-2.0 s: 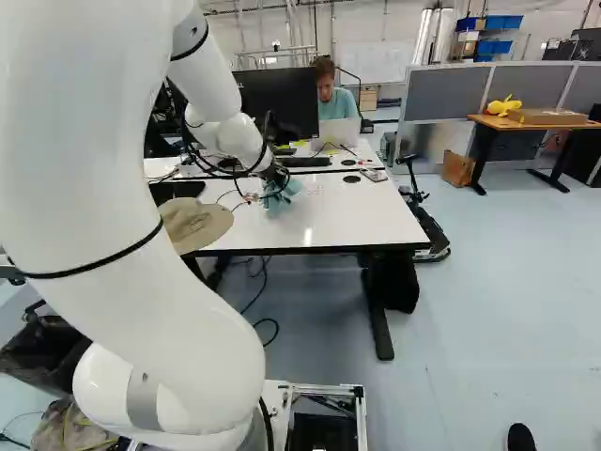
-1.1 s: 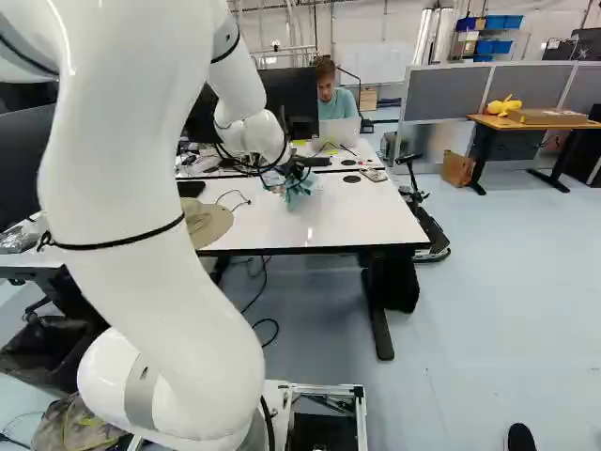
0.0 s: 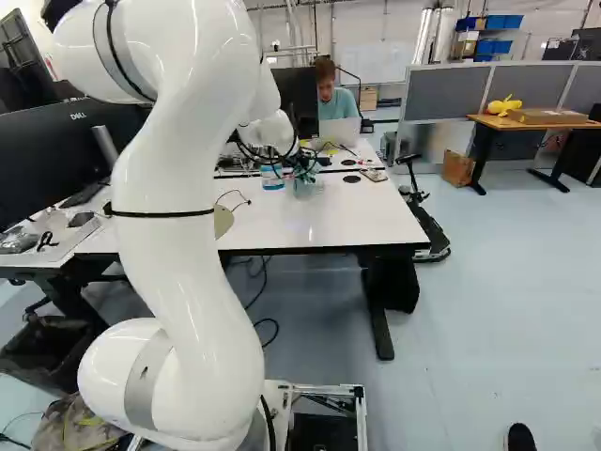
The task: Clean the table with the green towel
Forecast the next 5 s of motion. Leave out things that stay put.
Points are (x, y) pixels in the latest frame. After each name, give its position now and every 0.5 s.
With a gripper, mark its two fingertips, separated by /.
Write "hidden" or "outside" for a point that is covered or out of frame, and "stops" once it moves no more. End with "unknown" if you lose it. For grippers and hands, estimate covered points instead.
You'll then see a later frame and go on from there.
green towel: (306, 173) (306, 179) (305, 186) (305, 188) (305, 190) (305, 192) (307, 192) (315, 191) (319, 189) (313, 186) (304, 186)
robot's right gripper: (304, 170)/(309, 170) (307, 175)/(311, 175) (307, 179)/(311, 179) (307, 182)/(311, 183) (306, 187)/(310, 187) (305, 191)/(309, 192) (309, 192)/(313, 192) (320, 191)/(325, 192) (324, 187)/(329, 187) (318, 183)/(322, 183) (308, 183)/(312, 183)

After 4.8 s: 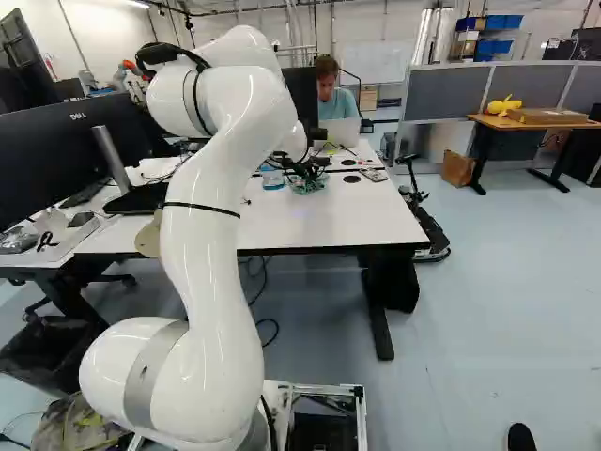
green towel: (307, 185) (300, 187) (302, 190) (305, 192) (313, 193) (318, 190) (318, 185) (310, 185) (307, 189) stops
robot's right gripper: (312, 182)/(316, 182) (302, 185)/(306, 185) (300, 190)/(304, 190) (308, 193)/(312, 194) (319, 192)/(324, 193) (324, 187)/(329, 188) (324, 182)/(328, 183) (315, 182)/(319, 183) (309, 187)/(313, 187) stops

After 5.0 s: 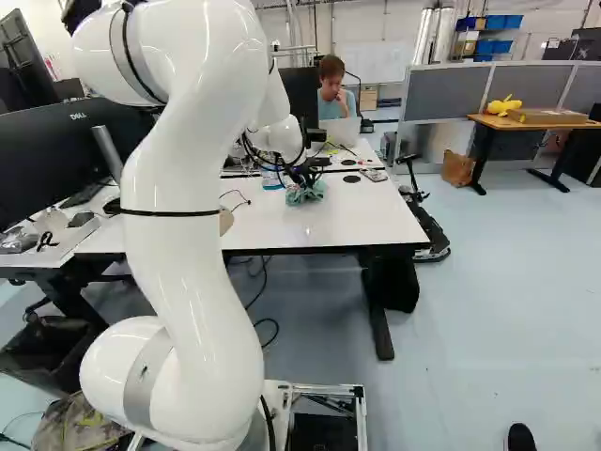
green towel: (305, 193) (300, 195) (294, 200) (292, 203) (293, 194) (296, 188) (298, 183) (299, 180) (300, 179) (300, 183) (300, 184)
robot's right gripper: (309, 190)/(314, 190) (303, 189)/(307, 189) (297, 195)/(302, 195) (295, 198)/(300, 198) (295, 187)/(300, 187) (297, 181)/(302, 181) (299, 176)/(303, 176) (300, 171)/(305, 171) (302, 171)/(306, 172) (302, 179)/(306, 179) (303, 185)/(307, 185)

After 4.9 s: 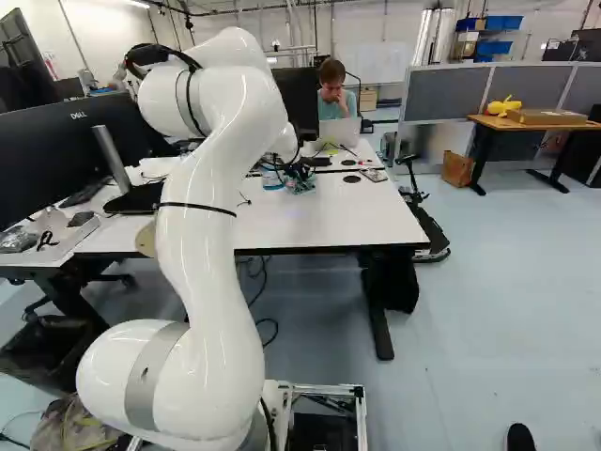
green towel: (300, 184) (300, 182) (300, 180) (301, 182) (304, 185) (304, 184) (299, 186) (292, 192) (286, 197) stops
robot's right gripper: (303, 185)/(307, 185) (303, 185)/(307, 185) (303, 182)/(307, 182) (305, 184)/(309, 184) (308, 184)/(312, 184) (307, 177)/(311, 177) (301, 179)/(306, 179) (295, 184)/(299, 185) (288, 190)/(293, 191) stops

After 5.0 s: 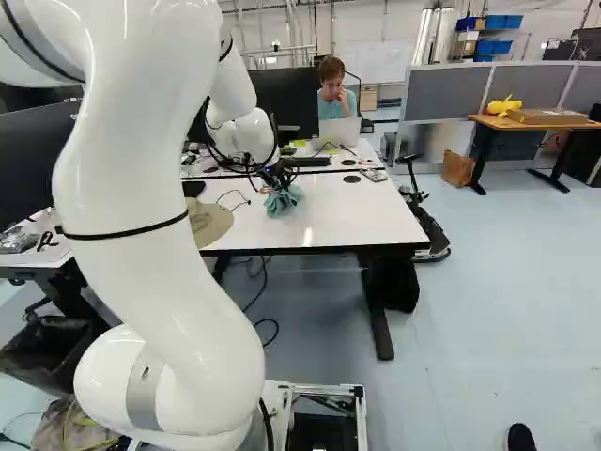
green towel: (284, 200) (281, 198) (280, 201) (280, 207) (280, 214) stops
robot's right gripper: (285, 193)/(290, 193) (283, 189)/(288, 190) (280, 195)/(285, 195) (279, 198)/(285, 199) (267, 196)/(296, 198) (262, 195)/(300, 197) (260, 193)/(299, 195) (257, 198)/(297, 200) (257, 199)/(298, 201) (258, 201)/(299, 203) (260, 204)/(300, 205)

